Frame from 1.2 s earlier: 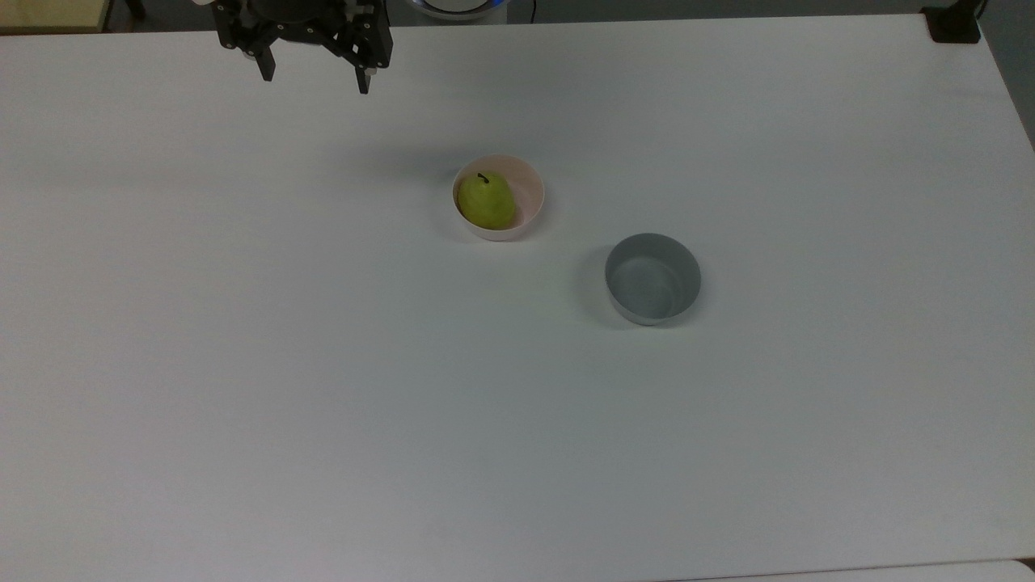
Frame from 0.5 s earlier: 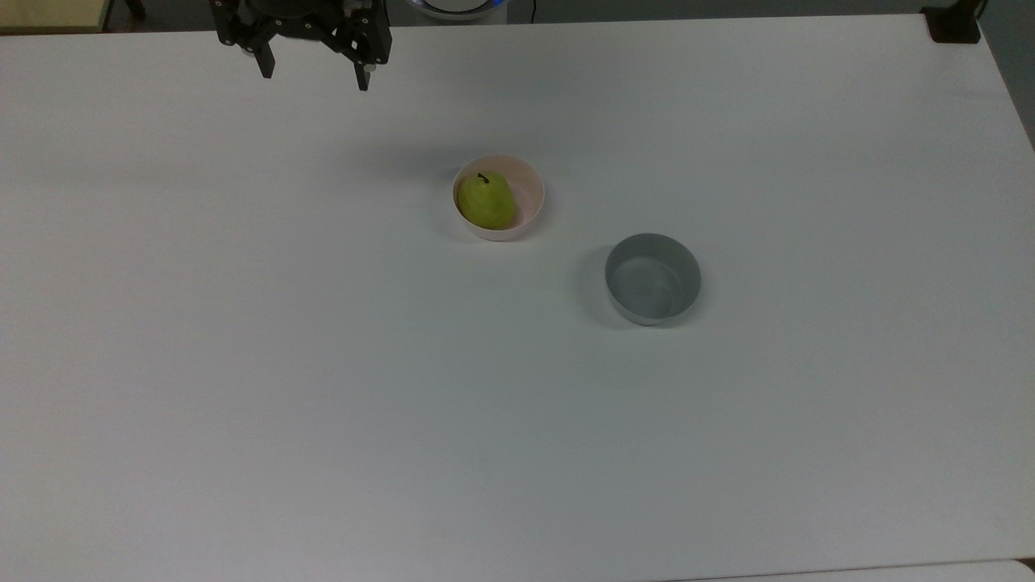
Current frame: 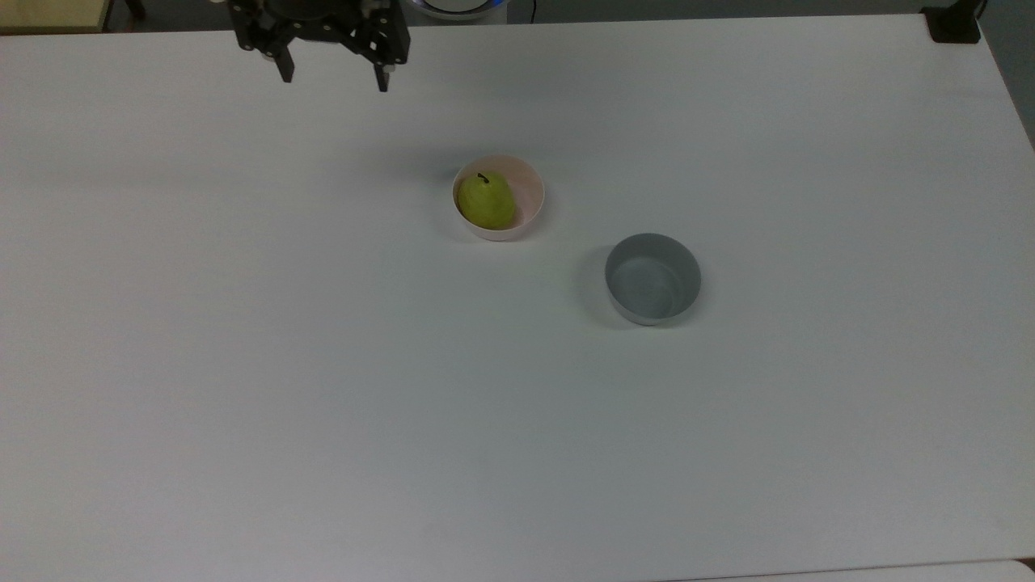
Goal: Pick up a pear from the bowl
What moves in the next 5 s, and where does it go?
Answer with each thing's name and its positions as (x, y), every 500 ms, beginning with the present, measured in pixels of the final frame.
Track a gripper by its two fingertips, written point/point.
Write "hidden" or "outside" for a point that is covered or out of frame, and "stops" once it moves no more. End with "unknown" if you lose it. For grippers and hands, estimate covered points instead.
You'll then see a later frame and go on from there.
green pear: (487, 200) (487, 200) (487, 200) (487, 200) (487, 200) (487, 200) hidden (484, 177) (417, 152) (350, 198) (358, 232)
gripper: (297, 79)/(382, 86) (420, 93)/(504, 87) (434, 131)/(513, 122) (434, 160)/(503, 149) (452, 185)/(516, 172) (462, 199)/(516, 187) (465, 206)/(508, 196) (464, 178)/(509, 167) (383, 148)/(434, 139) (323, 201)/(372, 195) (322, 232)/(387, 225)

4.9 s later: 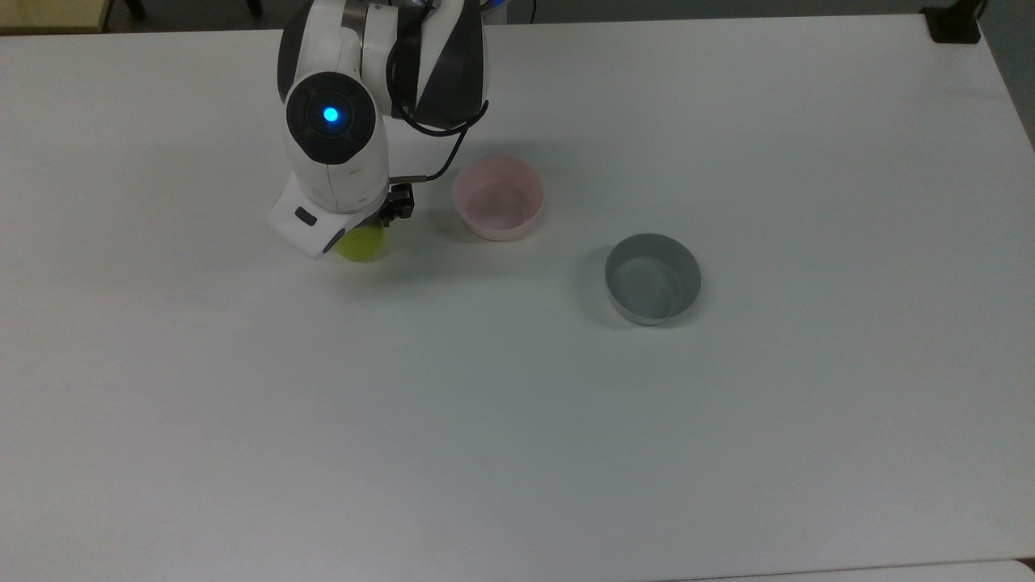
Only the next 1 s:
gripper: (328, 232)/(382, 225) (306, 208)/(381, 207) (283, 64)/(370, 70)

